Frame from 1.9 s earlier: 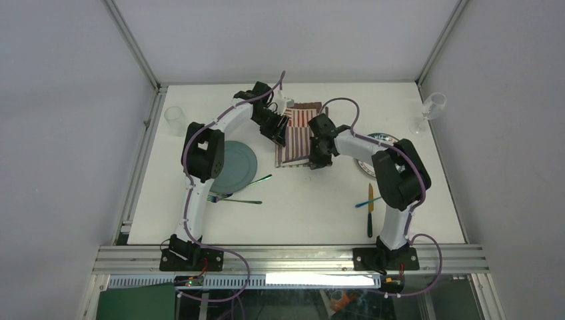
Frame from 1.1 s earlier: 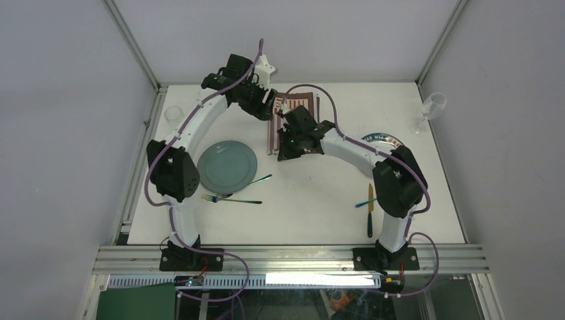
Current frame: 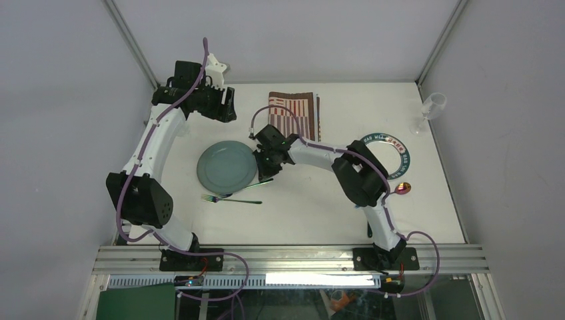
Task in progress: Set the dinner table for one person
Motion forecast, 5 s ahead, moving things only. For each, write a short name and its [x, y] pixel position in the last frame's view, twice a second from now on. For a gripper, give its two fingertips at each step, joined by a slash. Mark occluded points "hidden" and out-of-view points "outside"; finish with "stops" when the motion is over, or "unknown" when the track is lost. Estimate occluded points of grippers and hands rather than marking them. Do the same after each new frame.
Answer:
teal plate: [227, 167] [227, 167] [227, 167] [227, 167] [227, 167] [227, 167] [225, 167] [218, 168] [213, 168] [213, 168] [201, 170]
iridescent green fork: [231, 200] [227, 207] [223, 214] [220, 220] [220, 220] [220, 220] [219, 220] [217, 221] stops
iridescent blue fork: [242, 189] [236, 202] [231, 214] [226, 225] stops
robot's left gripper: [221, 112]/[236, 117] [222, 115]/[236, 120] [222, 115]/[236, 120] [222, 115]/[236, 119] [218, 111]/[233, 116] [216, 110]/[232, 115] [216, 111]/[232, 116] [211, 109]/[228, 113] stops
robot's right gripper: [260, 180]/[260, 180] [247, 199]/[247, 199] [238, 218]/[238, 218] [230, 225]/[230, 225] [267, 190]/[267, 190] [267, 167]/[267, 167] [260, 161]/[260, 161] [248, 170]/[248, 170] [253, 160]/[253, 160] [248, 161]/[248, 161] [231, 178]/[231, 178]

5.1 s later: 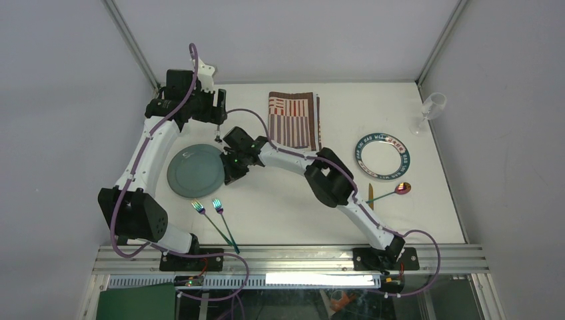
striped patchwork placemat: [294, 123] [294, 123] [294, 123] [294, 123] [294, 123] [294, 123] [294, 123] [291, 122] [278, 124] [267, 126] [266, 126]
robot's left gripper: [207, 111]/[226, 116] [207, 111]/[229, 117] [251, 131]/[257, 135] [284, 136]/[290, 145] [306, 144]/[311, 156] [307, 141]/[313, 153] [309, 146]/[309, 147] [286, 111]/[287, 111] [232, 105]/[232, 105] [197, 107]/[218, 118] [199, 94]/[220, 104]
robot's right gripper: [227, 184]/[227, 184] [241, 183]/[241, 183] [295, 162]/[320, 161] [320, 160]/[347, 163] [339, 150]/[366, 157] [341, 151]/[367, 158] [340, 153]/[366, 160] [337, 154]/[362, 160] [331, 156]/[356, 160] [325, 160]/[349, 163] [308, 144]/[308, 144]

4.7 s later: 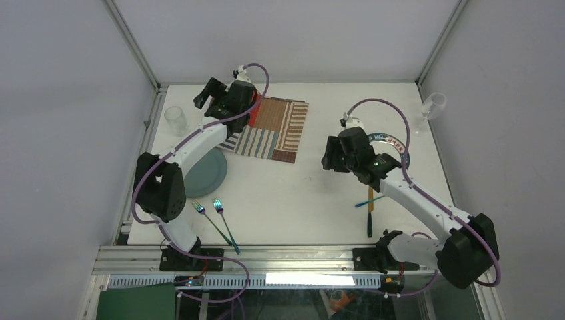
striped patchwork placemat: [266, 126] [266, 126] [266, 126] [266, 126] [266, 126] [266, 126] [266, 126] [273, 130] [287, 137] [293, 143] [299, 148]
robot's left gripper: [195, 100]/[216, 111] [200, 93]/[221, 102] [200, 97]/[220, 107] [201, 98]/[222, 108] [202, 100]/[224, 110] [202, 101]/[223, 112] [202, 102]/[223, 113] [201, 105]/[222, 116] [211, 108]/[229, 119] [274, 125]/[275, 127] [282, 128]/[284, 129]
robot's right gripper: [324, 160]/[337, 161] [293, 134]/[293, 134] [287, 124]/[287, 124] [302, 130]/[302, 130] [324, 137]/[324, 137] [294, 106]/[294, 106] [289, 124]/[289, 124] [300, 128]/[300, 128] [327, 154]/[327, 154] [322, 182]/[322, 182] [329, 160]/[329, 160]

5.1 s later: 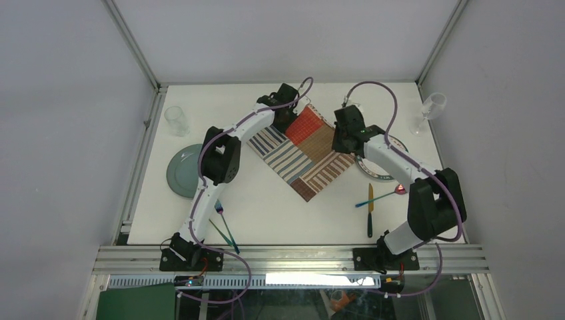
robot's left gripper: [282, 129]/[283, 131] [283, 128]/[286, 130] [283, 119]/[296, 131] [295, 120]/[308, 135] [268, 74]/[290, 94] [256, 98]/[277, 118] [257, 99]/[278, 119] [258, 102]/[279, 121] stops
robot's right gripper: [336, 148]/[336, 148] [333, 151]/[333, 151] [310, 170]/[310, 170] [303, 179]/[303, 179] [317, 185]/[323, 185] [327, 202]/[335, 206] [326, 200]/[332, 207] [331, 189]/[334, 198] [349, 192]/[353, 201] [342, 189]/[345, 197] [333, 190]/[336, 198]

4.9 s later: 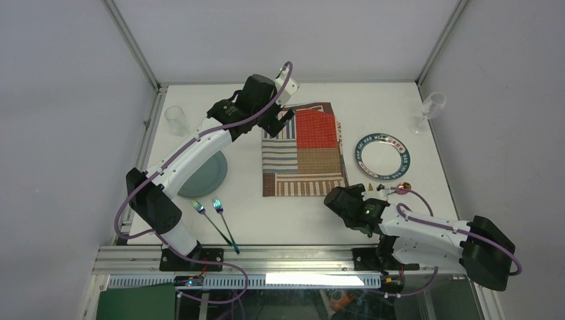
striped patchwork placemat: [303, 150] [303, 150] [303, 150] [303, 150] [299, 148] [296, 147] [294, 146] [294, 146] [279, 147] [267, 148] [262, 149]
robot's left gripper: [258, 104]/[279, 124] [258, 104]/[279, 124] [258, 104]/[279, 124] [259, 105]/[279, 125] [259, 106]/[279, 125] [259, 107]/[279, 127] [244, 100]/[266, 118] [175, 66]/[206, 73] [138, 66]/[176, 70] [143, 75]/[179, 80] [150, 77]/[185, 83]
robot's right gripper: [334, 189]/[337, 197] [335, 193]/[337, 201] [330, 192]/[333, 199] [336, 192]/[339, 197] [336, 190]/[336, 191] [328, 176]/[328, 176] [289, 148]/[289, 148] [253, 158]/[253, 158] [217, 169]/[217, 169] [196, 178]/[197, 174] [245, 146]/[252, 141]

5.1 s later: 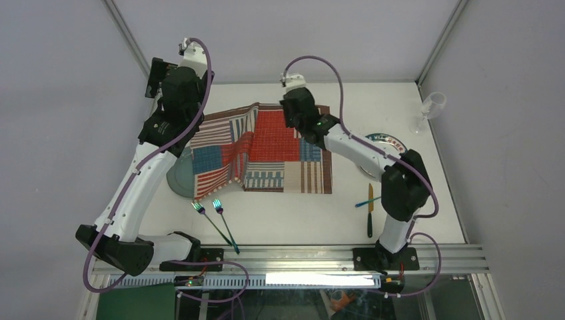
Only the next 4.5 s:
robot's left gripper: [154, 79]/[188, 85] [158, 83]/[190, 89] [161, 85]/[193, 91] [164, 86]/[195, 93] [168, 88]/[199, 96] [169, 90]/[199, 97] [175, 90]/[203, 98] [233, 106]/[233, 106] [240, 111]/[241, 111] [249, 129]/[249, 129]
robot's right gripper: [287, 114]/[287, 114] [286, 134]/[286, 134] [277, 152]/[277, 152] [282, 149]/[282, 149] [308, 141]/[308, 141] [331, 138]/[331, 138] [300, 132]/[300, 132] [322, 122]/[322, 122] [324, 115]/[324, 115] [323, 120]/[323, 120]

